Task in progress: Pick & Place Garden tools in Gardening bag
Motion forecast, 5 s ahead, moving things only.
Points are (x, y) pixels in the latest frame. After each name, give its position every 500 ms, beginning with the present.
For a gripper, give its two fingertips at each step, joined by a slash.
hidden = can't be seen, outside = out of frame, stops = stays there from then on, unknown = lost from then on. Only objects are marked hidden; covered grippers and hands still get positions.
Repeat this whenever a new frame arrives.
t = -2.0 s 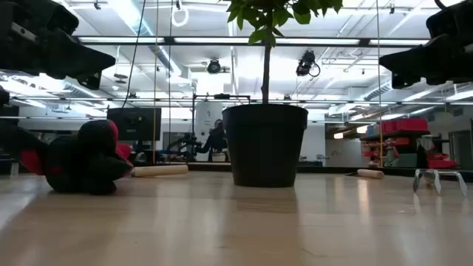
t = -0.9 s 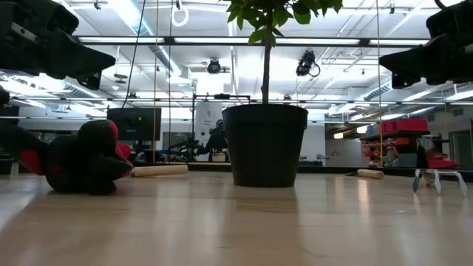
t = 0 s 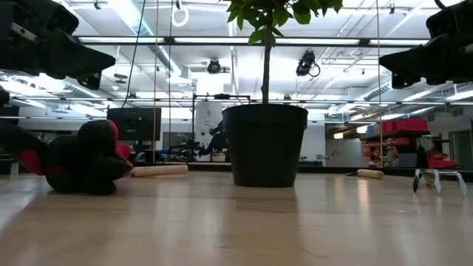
robot's right gripper: (382, 62)/(380, 63) (382, 62)/(380, 63) (382, 62)/(380, 63) (382, 62)/(380, 63) (382, 62)/(380, 63) (382, 62)/(380, 63) (382, 62)/(380, 63) (381, 49)/(379, 50) (384, 24)/(382, 26) outside outside

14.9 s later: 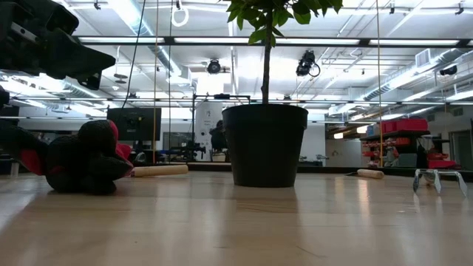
green spray bottle: hidden hidden hidden hidden hidden hidden hidden (402, 86) (396, 91) (382, 86) (362, 65)
robot's right gripper: outside outside outside outside outside outside outside (435, 38)/(426, 40) (410, 56)/(404, 57) (400, 62)/(396, 63) (375, 43)/(373, 44)

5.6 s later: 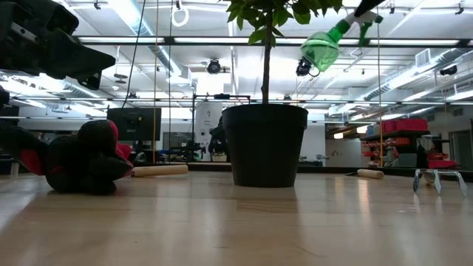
green spray bottle: (337, 40) (317, 43) (297, 46) (289, 43) (288, 42) (284, 36) (279, 27) (274, 19) stops
robot's left gripper: (113, 63)/(112, 62) (113, 63)/(112, 62) (113, 63)/(112, 62) (113, 63)/(112, 62) (119, 53)/(118, 51) (122, 13)/(121, 12) outside outside outside outside outside
robot's right gripper: (356, 17)/(356, 18) (333, 11)/(333, 13) (314, 28)/(314, 28) (309, 24)/(309, 25) (309, 23)/(309, 24) (309, 22)/(309, 24) (309, 23)/(310, 24) (300, 7)/(300, 9) stops

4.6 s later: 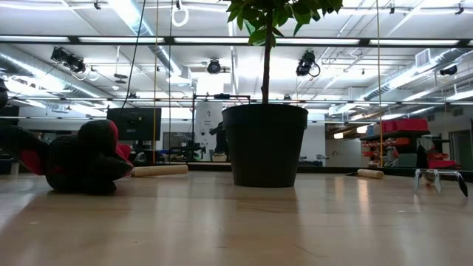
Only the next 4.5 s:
green spray bottle: (275, 18) (275, 17) (274, 17) (275, 18) (274, 29) (268, 46) stops
robot's left gripper: outside outside outside outside outside outside (258, 15)/(261, 3) (267, 26)/(270, 16) (275, 36)/(278, 26) (276, 37)/(279, 28)
robot's right gripper: (300, 6)/(300, 9) (300, 6)/(300, 9) (300, 4)/(300, 7) (301, 6)/(301, 8) (296, 18)/(296, 20) (290, 30)/(290, 32) stops

